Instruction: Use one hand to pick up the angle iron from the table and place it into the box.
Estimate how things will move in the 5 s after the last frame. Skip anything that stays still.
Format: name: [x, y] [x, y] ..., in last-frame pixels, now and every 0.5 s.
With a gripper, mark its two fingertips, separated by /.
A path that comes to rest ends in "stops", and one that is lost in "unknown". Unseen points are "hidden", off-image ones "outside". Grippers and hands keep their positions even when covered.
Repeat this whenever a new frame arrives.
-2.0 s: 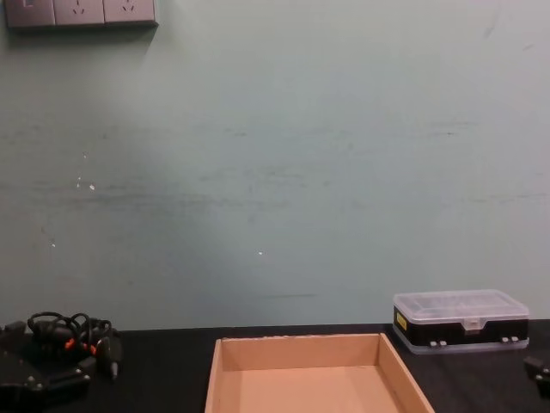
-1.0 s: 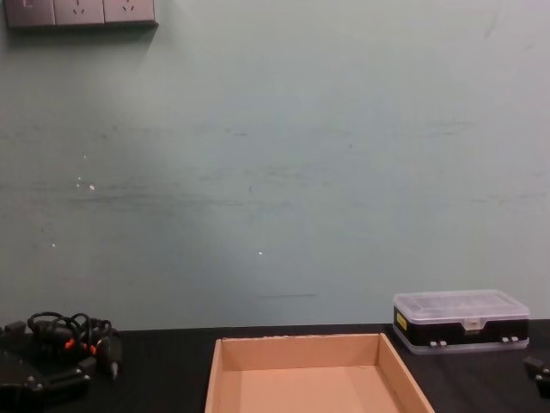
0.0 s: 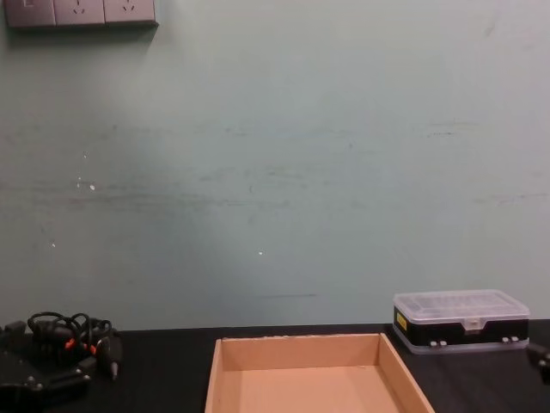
robot's right gripper: [535, 354]/outside [544, 312]/outside [518, 363]/outside outside outside outside outside outside outside outside [468, 404]/[474, 395]

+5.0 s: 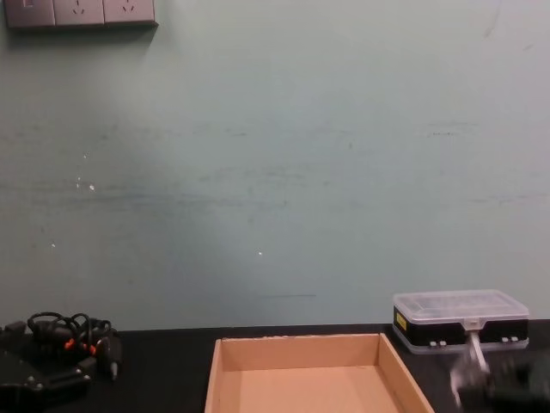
silver angle iron: [471, 377] [399, 308] [363, 353] [364, 373] [366, 389] [369, 388] [366, 394] [361, 405] stops
robot's right gripper: [468, 404]/[474, 395] [390, 323]/[397, 318] [349, 363]/[356, 358] [351, 389]/[357, 383] [346, 400]/[364, 384] [341, 410]/[375, 378] outside/[369, 382] [343, 411]/[369, 374] [352, 380]/[382, 341] [390, 405]/[422, 358] outside

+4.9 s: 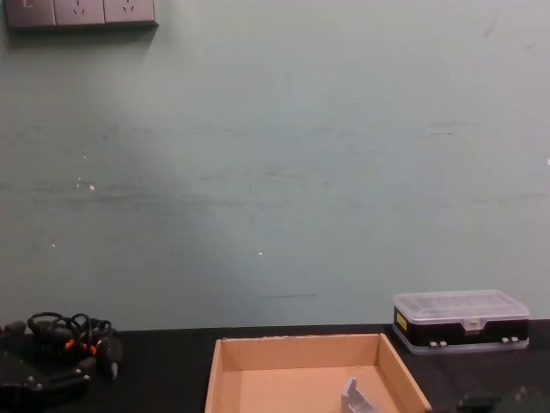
robot's right gripper: outside outside outside outside outside outside outside outside outside [396, 408]/[413, 377] [316, 354]/[335, 332]

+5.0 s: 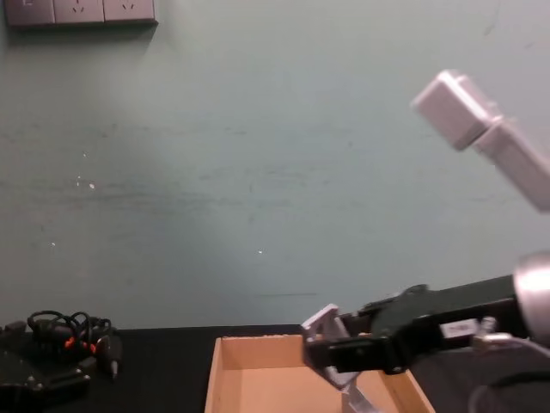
silver angle iron: [330, 348] [310, 371] [297, 394] [298, 404] [299, 411] stops
robot's right gripper: [316, 354]/[335, 332] [284, 371]/[302, 350] [282, 402]/[300, 381] [287, 411]/[305, 390] outside/[309, 383] [289, 378]/[327, 334] [323, 399]/[364, 346] outside outside outside outside

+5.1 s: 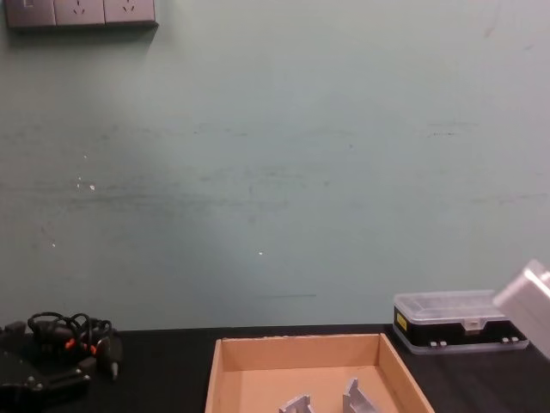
silver angle iron: hidden hidden hidden hidden [398, 404] [401, 363] [380, 348] [357, 336] [348, 336] [357, 346] [361, 370]
robot's right gripper: outside outside outside outside outside [399, 351]/[417, 330] [378, 343]/[395, 326] [345, 340]/[362, 325] [335, 340]/[352, 326] [343, 350]/[361, 336] [341, 359]/[366, 339]

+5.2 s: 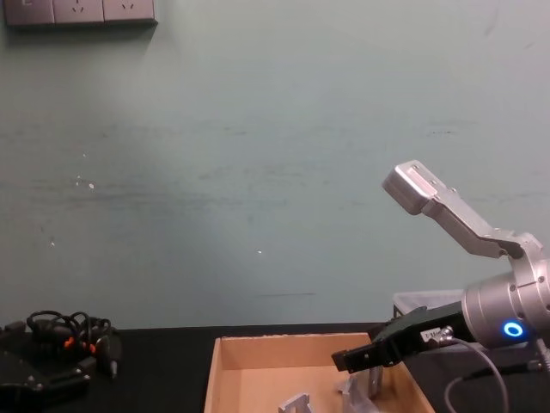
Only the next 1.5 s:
robot's right gripper: [338, 363]/[370, 337] [337, 336]/[378, 305] [423, 330]/[472, 293] [496, 372]/[548, 333]

